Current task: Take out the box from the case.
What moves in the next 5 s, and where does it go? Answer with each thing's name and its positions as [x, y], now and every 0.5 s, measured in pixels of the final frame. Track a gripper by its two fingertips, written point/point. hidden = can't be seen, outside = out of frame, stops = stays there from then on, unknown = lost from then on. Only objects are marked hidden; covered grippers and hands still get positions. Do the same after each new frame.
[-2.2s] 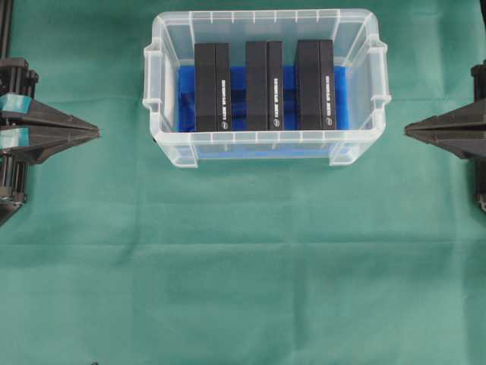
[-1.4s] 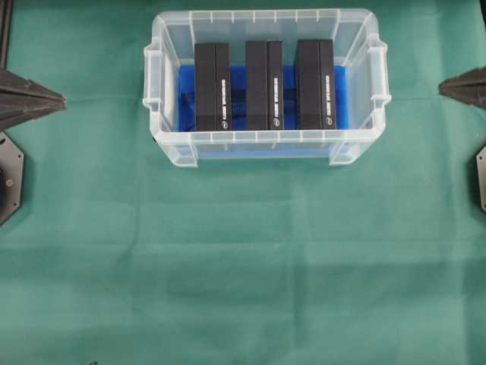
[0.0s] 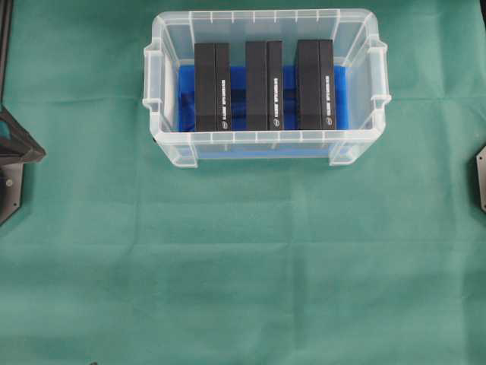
robot's left gripper: [39, 146]/[39, 147] [40, 134]/[41, 134] [37, 102]/[38, 102] [8, 49]/[45, 51] outside/[48, 55] outside/[49, 55] outside/[49, 54] outside/[49, 53] outside/[42, 55] outside/[36, 57] outside/[35, 58]
robot's right gripper: outside outside outside outside [484, 48]/outside [466, 44]/outside [465, 44]/outside [419, 39]/[482, 44] [337, 33]/[398, 38] [266, 43]/[327, 45] [234, 43]/[295, 47]

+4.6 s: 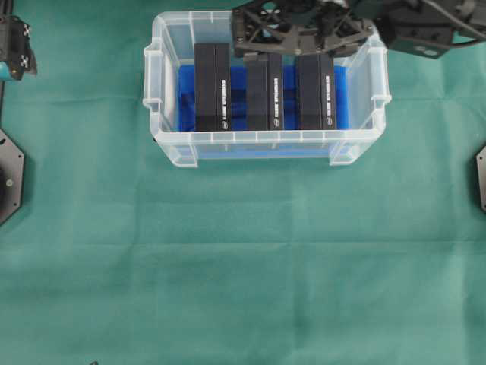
robot's right gripper: [257, 44]/[317, 47] [233, 44]/[293, 47] [232, 46]/[292, 50] [231, 47]/[292, 50] [232, 50]/[292, 52] [242, 58]/[299, 57] [240, 65]/[295, 64] [239, 76]/[291, 75] [238, 90]/[289, 88] [242, 87]/[285, 88] [249, 86]/[285, 87]

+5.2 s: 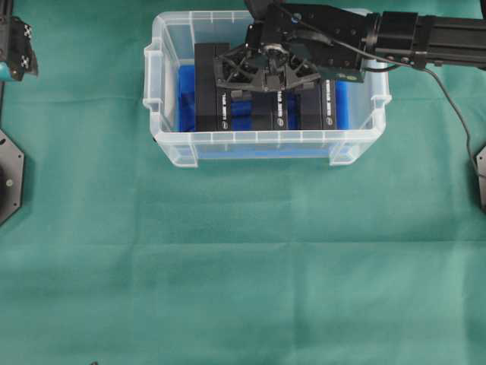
black camera box: [269, 88] [271, 81] [272, 65] [278, 52] [279, 46] [279, 46] [279, 46] [279, 46] [276, 72] [275, 146] [282, 213]
robot's right gripper: [251, 86]/[287, 86] [253, 74]/[292, 74] [250, 45]/[294, 48] [255, 25]/[303, 29] [254, 17]/[304, 22] [254, 18]/[304, 22] [254, 18]/[304, 22] [254, 18]/[304, 22] [249, 37]/[299, 41] [247, 120]/[299, 120] [253, 194]/[307, 195]

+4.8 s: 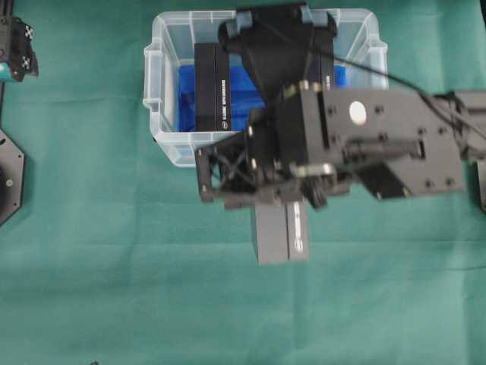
black camera box: [280, 202] [284, 233] [279, 239] [274, 246] [272, 249] [271, 245] stops
robot's right gripper: [250, 170]/[303, 170] [255, 202]/[309, 203] [250, 219]/[295, 218] [251, 230]/[291, 232] [252, 237]/[290, 240] [250, 238]/[295, 241] [245, 238]/[297, 241] [246, 226]/[304, 230] [249, 202]/[313, 208] [252, 203]/[316, 204] [327, 199]/[392, 197]

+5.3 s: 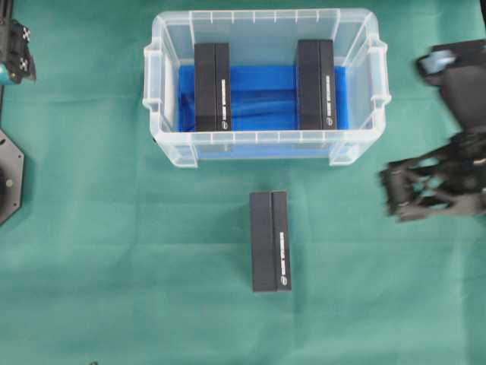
robot's left gripper: outside/[35, 63] outside/[35, 63] outside/[36, 63] outside/[36, 64] outside/[36, 64] outside/[35, 64] outside/[35, 64] [30, 58]/[90, 59] [121, 47]/[182, 51] [177, 46]/[238, 50] [186, 47]/[247, 51]
robot's right gripper: [390, 185]/[455, 183] [448, 169]/outside [444, 160]/outside [444, 86]/outside [441, 51]/outside stops

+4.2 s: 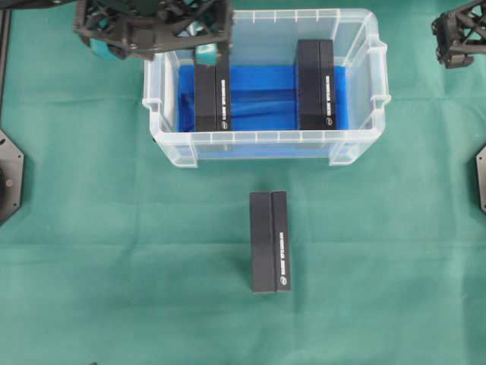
robot's left gripper: [149, 44]/[210, 48] [187, 47]/[248, 51] [184, 47]/[245, 52] [184, 47]/[245, 52] [182, 47]/[243, 52] [181, 45]/[243, 50] [184, 54]/[242, 58] [185, 67]/[238, 70] [188, 76]/[239, 79] [189, 86]/[237, 87] [194, 88]/[234, 88]
robot's right gripper: [442, 51]/outside [442, 50]/outside [442, 50]/outside [442, 51]/outside [445, 51]/outside [445, 51]/outside [443, 50]/outside [442, 54]/outside [440, 54]/outside [435, 55]/outside [432, 55]/outside

